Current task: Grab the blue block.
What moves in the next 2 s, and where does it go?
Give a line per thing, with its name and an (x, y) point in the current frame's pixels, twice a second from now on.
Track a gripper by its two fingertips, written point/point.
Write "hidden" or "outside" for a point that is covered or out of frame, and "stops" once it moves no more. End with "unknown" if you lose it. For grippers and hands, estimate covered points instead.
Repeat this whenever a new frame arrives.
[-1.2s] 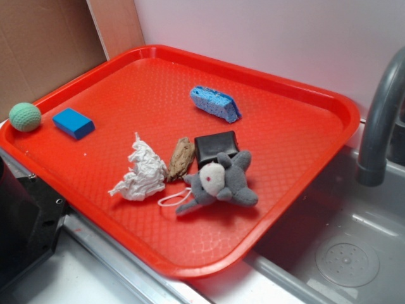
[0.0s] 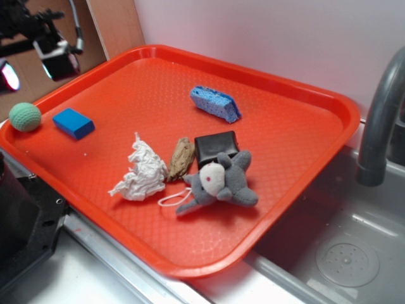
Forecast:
blue block: (73, 123) (73, 123) (73, 120) (65, 84) (58, 51)
robot's right gripper: (21, 91)/(71, 77) (51, 132)/(94, 111) (69, 135)/(105, 120) (51, 101)/(88, 86) (59, 44)/(96, 41)

